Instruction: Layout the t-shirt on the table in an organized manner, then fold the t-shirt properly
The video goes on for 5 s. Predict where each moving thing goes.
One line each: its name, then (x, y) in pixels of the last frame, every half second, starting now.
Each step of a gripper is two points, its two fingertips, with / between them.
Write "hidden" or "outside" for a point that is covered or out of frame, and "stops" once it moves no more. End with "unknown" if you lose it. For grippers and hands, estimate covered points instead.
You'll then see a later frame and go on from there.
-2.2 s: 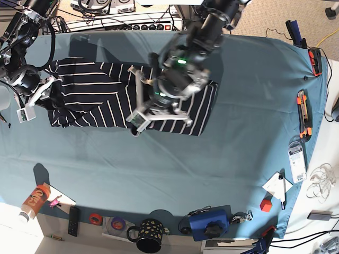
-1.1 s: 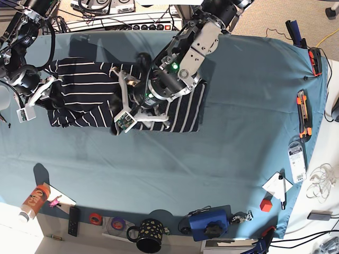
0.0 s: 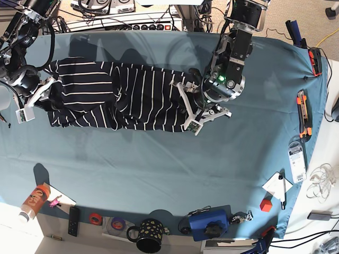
navy striped t-shirt: (126, 97) (126, 97) (126, 97) (126, 97) (126, 98) (126, 98) (126, 98) (127, 98) (116, 103) (101, 109) (92, 114)
robot's left gripper: (194, 118)/(184, 113) (175, 121)/(164, 115) (134, 114)/(126, 108) (133, 105)/(126, 98) (122, 124)/(114, 117) (124, 115)/(116, 108) (123, 117)/(115, 109) (123, 117)/(115, 109) (123, 117)/(115, 109) (155, 115)/(155, 115) (191, 125)/(190, 125)
robot's right gripper: (64, 102)/(57, 104) (64, 103)/(57, 105) (64, 103)/(57, 106) (64, 103)/(57, 106) (67, 97)/(52, 102) (55, 96)/(41, 96) (63, 91)/(54, 87) (77, 94)/(69, 90) (93, 90)/(90, 89) (60, 110)/(58, 110) (63, 123)/(60, 123)

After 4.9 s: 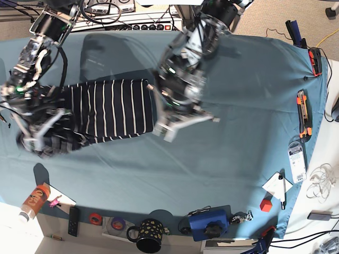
navy striped t-shirt: (89, 114) (104, 113) (110, 113) (110, 113) (110, 113) (110, 113) (109, 111) stops
robot's left gripper: (182, 123)/(181, 123) (205, 123)/(204, 123) (201, 122)/(201, 122) (208, 124)/(207, 124) (204, 124)/(204, 124) (151, 116)/(151, 116) (143, 111)/(142, 111) (143, 112)/(142, 111) (164, 116)/(163, 116) (181, 121)/(180, 121) (218, 117)/(218, 117)
robot's right gripper: (55, 123)/(53, 124) (91, 121)/(89, 122) (103, 115)/(93, 121) (126, 123)/(116, 129) (87, 150)/(79, 153) (96, 113)/(94, 113) (106, 141)/(104, 142) (128, 130)/(126, 130) (111, 140)/(109, 142) (113, 88)/(111, 89) (97, 115)/(97, 115)

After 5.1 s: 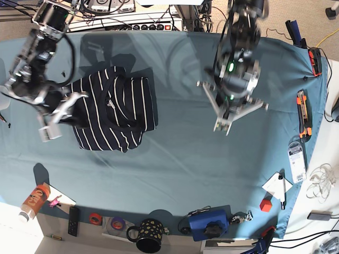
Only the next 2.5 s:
robot's left gripper: (226, 113)/(226, 113) (252, 84)/(252, 84) (264, 40)/(263, 39) outside outside (237, 2)/(236, 2)
robot's right gripper: (90, 120)/(90, 120) (93, 87)/(93, 87) (101, 31)/(101, 31) outside outside outside/(116, 0)

